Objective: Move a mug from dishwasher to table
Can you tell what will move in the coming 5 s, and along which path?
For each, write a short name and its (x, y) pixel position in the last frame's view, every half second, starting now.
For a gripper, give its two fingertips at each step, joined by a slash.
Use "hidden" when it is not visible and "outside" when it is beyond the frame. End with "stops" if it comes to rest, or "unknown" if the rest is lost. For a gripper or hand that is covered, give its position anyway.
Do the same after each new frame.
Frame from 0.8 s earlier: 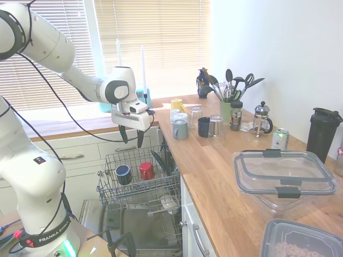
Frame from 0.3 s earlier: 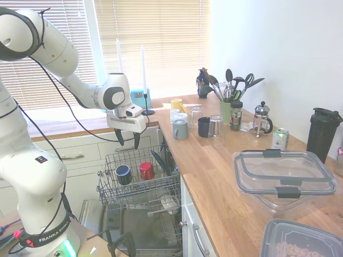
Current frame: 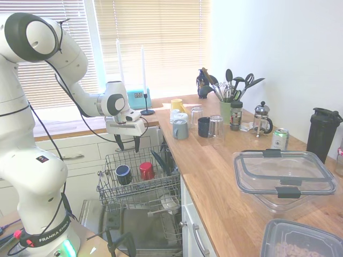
gripper: (137, 150)/(124, 149) (134, 158)/(121, 158) (138, 166)/(124, 166) (145, 168)/(131, 169) (145, 173)/(132, 174) (146, 174)/(133, 175) (148, 176)/(135, 177) (149, 176)/(136, 177) (148, 176)/(137, 177) (145, 175)/(139, 176) (143, 177)/(142, 177)

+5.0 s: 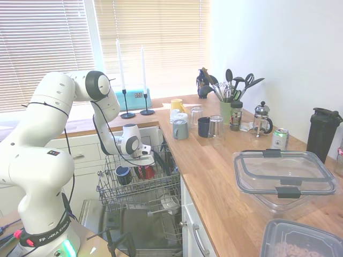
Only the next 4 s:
red mug: (147, 171) (145, 167) (139, 159) (138, 144) (147, 139) (158, 138) (169, 139) (179, 138) (184, 138)
gripper: (143, 177)/(142, 177) (141, 171)/(139, 171) (135, 164)/(134, 165) (134, 152)/(132, 152) (140, 141)/(138, 141) (152, 144)/(150, 144) (161, 144)/(159, 144) (173, 143)/(171, 143) (178, 143)/(177, 143)

